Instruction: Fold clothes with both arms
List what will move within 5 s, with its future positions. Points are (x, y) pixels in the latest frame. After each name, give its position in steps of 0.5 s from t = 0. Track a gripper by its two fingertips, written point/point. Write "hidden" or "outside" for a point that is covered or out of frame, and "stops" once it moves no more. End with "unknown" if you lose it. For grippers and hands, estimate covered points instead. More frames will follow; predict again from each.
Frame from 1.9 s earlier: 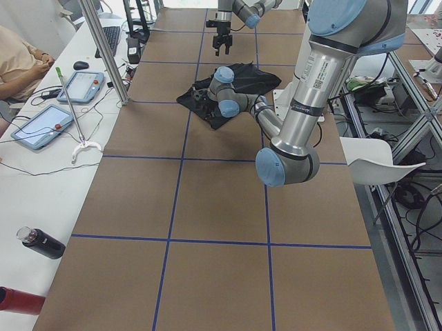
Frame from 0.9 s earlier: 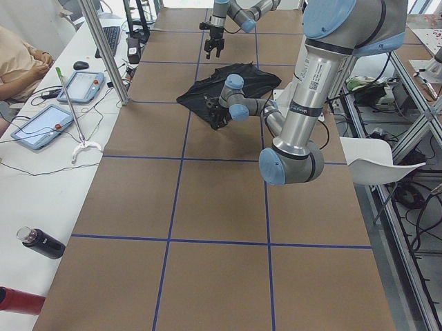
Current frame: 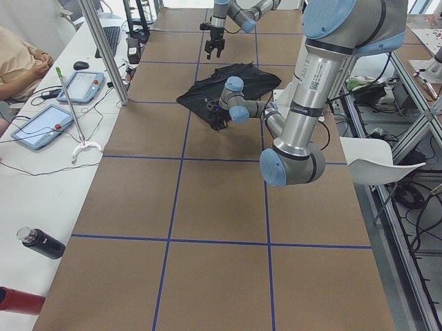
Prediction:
black shirt: (227, 92) (227, 92) (227, 92) (224, 94) (220, 95) (212, 98) (204, 100) (199, 102) stops
robot's left gripper: (217, 130)/(215, 123) (216, 129)/(215, 125) (215, 126)/(215, 126) (213, 125)/(213, 125) (195, 121)/(195, 121) (162, 116)/(162, 116) (144, 111)/(144, 111) (142, 120)/(144, 108) (151, 128)/(155, 112) (158, 137)/(164, 121) (159, 138)/(165, 122)
robot's right gripper: (209, 60)/(218, 58) (209, 61)/(218, 59) (210, 61)/(218, 59) (209, 61)/(218, 59) (208, 59)/(217, 57) (208, 58)/(217, 56) (206, 58)/(215, 56) (209, 67)/(217, 64) (231, 86)/(233, 78) (245, 91)/(242, 82) (246, 93)/(244, 89)

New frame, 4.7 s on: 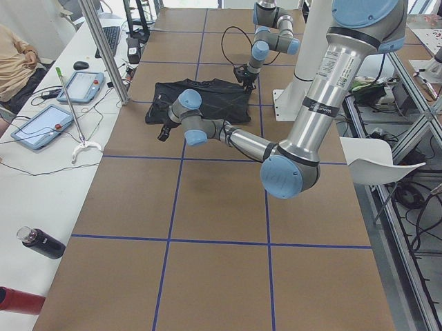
robot's right gripper: (246, 92)/(243, 86) (246, 93)/(244, 89) (247, 93)/(245, 90) (244, 89)/(244, 89) (244, 82)/(244, 82) (246, 86)/(246, 85) (244, 84)/(244, 81) (237, 83)/(243, 76) (235, 86)/(243, 81) (236, 88)/(244, 83) (237, 89)/(242, 85)

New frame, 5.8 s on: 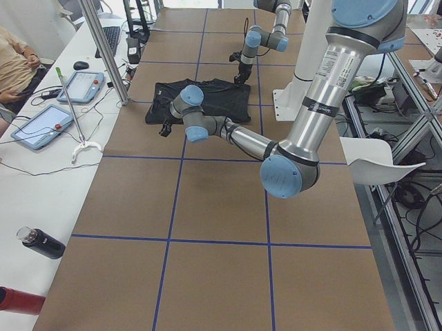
robot's left gripper: (161, 133)/(165, 117) (161, 132)/(165, 116) (162, 129)/(166, 112) (164, 126)/(166, 109) (166, 124)/(167, 106) (190, 111)/(188, 94) (222, 116)/(217, 99) (237, 120)/(231, 105) (245, 120)/(240, 108) (246, 122)/(242, 112) (248, 121)/(245, 114)

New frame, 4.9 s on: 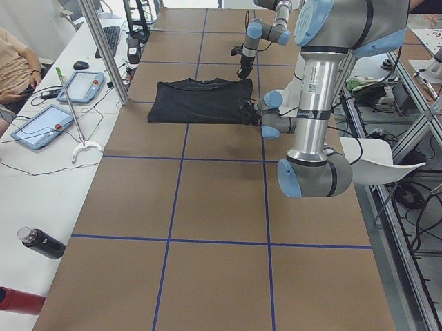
black shirt: (201, 102) (201, 102) (202, 101) (203, 99) (203, 98) (197, 99) (190, 100) (186, 100) stops
robot's left gripper: (248, 121)/(244, 114) (247, 117)/(247, 116) (254, 105)/(253, 105) (255, 95)/(255, 94) (240, 85)/(240, 84) (211, 88)/(210, 87) (183, 98)/(183, 97) (160, 110)/(159, 107) (152, 117)/(148, 101) (151, 114)/(149, 97) (147, 119)/(149, 101)
robot's right gripper: (242, 83)/(242, 83) (242, 83)/(242, 83) (243, 79)/(243, 79) (244, 70)/(244, 70) (234, 63)/(234, 63) (209, 61)/(209, 60) (189, 67)/(190, 67) (169, 76)/(170, 75) (153, 69)/(161, 66) (162, 72)/(171, 68) (178, 88)/(180, 86)

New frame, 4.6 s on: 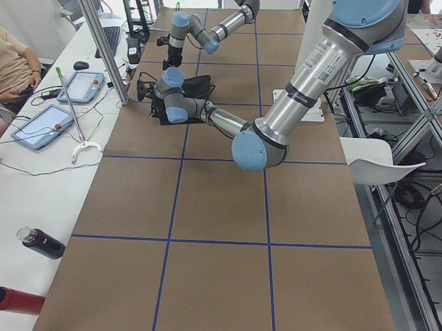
robot's left gripper: (151, 114)/(150, 97) (147, 121)/(149, 103) (148, 125)/(150, 106) (148, 128)/(150, 109) (150, 129)/(152, 110) (152, 129)/(154, 110) (154, 133)/(157, 115) (155, 152)/(164, 134) (153, 178)/(165, 161) (156, 204)/(170, 185) (177, 214)/(188, 193)
robot's right gripper: (166, 76)/(174, 72) (179, 89)/(180, 88) (180, 98)/(180, 98) (174, 104)/(174, 104) (161, 100)/(161, 100) (153, 95)/(153, 95) (165, 81)/(165, 81) (181, 53)/(181, 53) (198, 23)/(198, 23) (219, 11)/(219, 11) (222, 6)/(222, 6)

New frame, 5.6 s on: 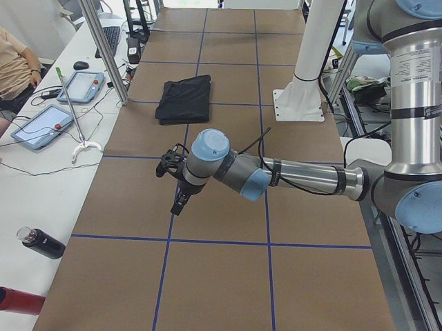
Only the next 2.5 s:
robot's left gripper: (176, 211)/(187, 189) (174, 208)/(186, 187) (184, 226)/(193, 204) (183, 230)/(192, 207) (187, 229)/(196, 206) (193, 233)/(201, 210)

